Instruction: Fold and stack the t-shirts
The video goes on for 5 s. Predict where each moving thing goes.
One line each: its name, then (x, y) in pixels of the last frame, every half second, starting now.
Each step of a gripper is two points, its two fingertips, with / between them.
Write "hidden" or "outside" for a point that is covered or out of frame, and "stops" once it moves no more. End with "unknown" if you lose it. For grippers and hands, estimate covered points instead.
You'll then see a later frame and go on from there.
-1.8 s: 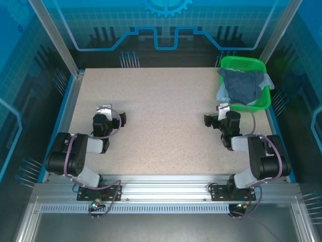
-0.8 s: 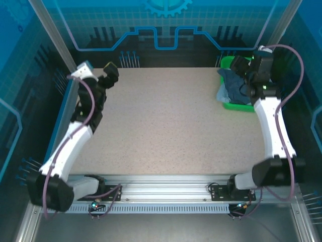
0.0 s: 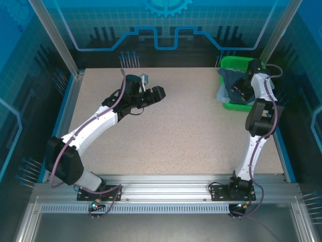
dark blue t-shirt: (242, 85) (241, 84) (231, 69) (191, 94) (174, 113) (172, 116) (170, 115) (151, 118) (144, 119) stops
robot's left gripper: (153, 98)/(164, 93) (153, 98)/(161, 94) (150, 99)/(158, 95) (123, 98)/(133, 93) (123, 121)/(132, 116) (138, 145)/(149, 138) (138, 126)/(139, 126) (118, 107)/(119, 107) (117, 100)/(117, 100) (112, 102)/(113, 102) (112, 103)/(112, 103)
robot's right gripper: (233, 92)/(241, 98) (237, 94)/(237, 94) (232, 46)/(232, 46) (171, 46)/(171, 46) (150, 124)/(158, 124) (196, 120)/(206, 123) (197, 127)/(207, 129) (193, 123)/(204, 124) (183, 128)/(193, 130) (186, 104)/(195, 108) (194, 109)/(202, 114)

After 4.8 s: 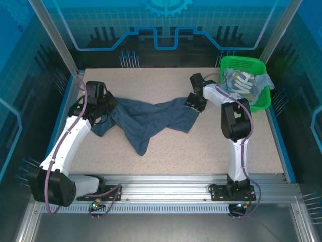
dark blue t-shirt: (144, 119) (144, 120) (144, 120) (144, 120) (143, 116) (141, 112) (145, 114) (144, 115) (144, 115) (146, 112) (139, 93)
robot's left gripper: (112, 102)/(112, 102) (112, 106)/(112, 106) (112, 106)/(112, 106) (111, 106)/(112, 106) (105, 94)/(105, 94) (99, 91)/(99, 91) (112, 98)/(118, 94) (123, 147)/(130, 141) (127, 148)/(132, 144) (128, 113)/(128, 113) (93, 56)/(93, 55)
robot's right gripper: (189, 107)/(196, 110) (197, 107)/(203, 114) (196, 111)/(199, 118) (197, 112)/(197, 112) (208, 71)/(208, 71) (222, 85)/(222, 85) (213, 92)/(213, 92) (207, 102)/(207, 102) (208, 106)/(208, 106) (207, 100)/(207, 100) (214, 60)/(214, 60)

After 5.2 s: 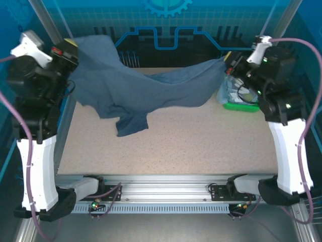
dark blue t-shirt: (135, 85) (152, 98) (150, 64) (134, 59) (140, 89) (144, 113) (139, 122) (141, 119) (151, 107) stops
robot's left gripper: (71, 41)/(71, 41) (93, 20)/(93, 20) (85, 17)/(85, 16) (55, 27)/(55, 27) outside (107, 60)/(113, 50) (117, 108)/(122, 101) (125, 116)/(129, 110) (128, 104)/(135, 96) (116, 154)/(123, 146) (122, 167)/(128, 159)
robot's right gripper: (228, 56)/(228, 56) (215, 44)/(215, 44) (217, 29)/(217, 29) (242, 44)/(242, 44) (227, 29)/(227, 29) (198, 64)/(206, 70) (184, 106)/(191, 109) (181, 110)/(186, 112) (191, 99)/(197, 103) (194, 104)/(203, 108) (199, 128)/(208, 132)

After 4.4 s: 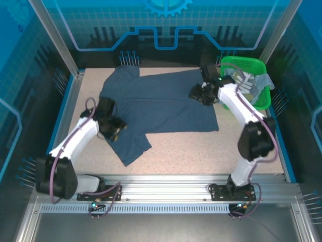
dark blue t-shirt: (151, 107) (151, 107) (151, 107) (150, 107) (150, 108) (150, 108) (147, 110) (150, 111) (152, 112) (154, 112) (154, 110)
robot's left gripper: (117, 137)/(124, 128) (120, 166)/(126, 159) (126, 165)/(127, 163) (118, 157)/(118, 156) (116, 159)/(116, 159) (116, 159)/(116, 159) (115, 163)/(115, 162) (116, 173)/(116, 172) (121, 145)/(121, 145) (121, 118)/(121, 118) (118, 109)/(118, 109)
robot's right gripper: (192, 98)/(201, 102) (199, 128)/(208, 132) (199, 127)/(208, 131) (213, 128)/(221, 135) (216, 128)/(221, 132) (215, 127)/(219, 130) (214, 129)/(214, 129) (222, 145)/(222, 145) (222, 144)/(222, 144) (218, 128)/(218, 128) (219, 123)/(219, 123)

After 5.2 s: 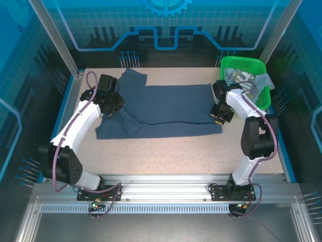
robot's left gripper: (118, 107)/(118, 106) (116, 103)/(117, 103) (116, 102)/(117, 101) (119, 99)/(119, 99) (118, 99)/(123, 94) (118, 122)/(120, 119) (116, 128)/(116, 127) (108, 138)/(109, 137) (119, 128)/(123, 120) (132, 131)/(135, 125) (135, 120)/(135, 120)
robot's right gripper: (219, 123)/(219, 123) (220, 121)/(220, 121) (219, 120)/(219, 120) (219, 119)/(219, 119) (216, 113)/(222, 116) (213, 125)/(215, 126) (212, 127)/(214, 128) (214, 137)/(216, 137) (200, 122)/(208, 125) (186, 117)/(194, 120) (185, 115)/(193, 118)

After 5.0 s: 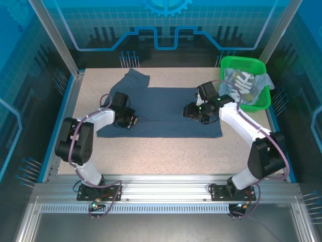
dark blue t-shirt: (156, 109) (156, 109) (156, 109) (156, 109) (156, 109) (156, 109) (153, 116) (151, 131) (149, 134) stops
robot's left gripper: (135, 121)/(135, 121) (141, 109)/(141, 109) (147, 111)/(148, 111) (148, 108)/(151, 107) (136, 109)/(140, 106) (121, 124)/(123, 121) (115, 140)/(117, 137) (111, 156)/(112, 153) (105, 129)/(109, 120) (120, 90)/(126, 83) (127, 85)/(132, 78)
robot's right gripper: (185, 115)/(193, 118) (185, 114)/(192, 117) (186, 115)/(193, 118) (185, 115)/(193, 118) (186, 110)/(193, 113) (196, 123)/(202, 126) (194, 137)/(200, 140) (194, 154)/(202, 156) (192, 129)/(202, 132) (205, 102)/(212, 104) (207, 103)/(213, 106)

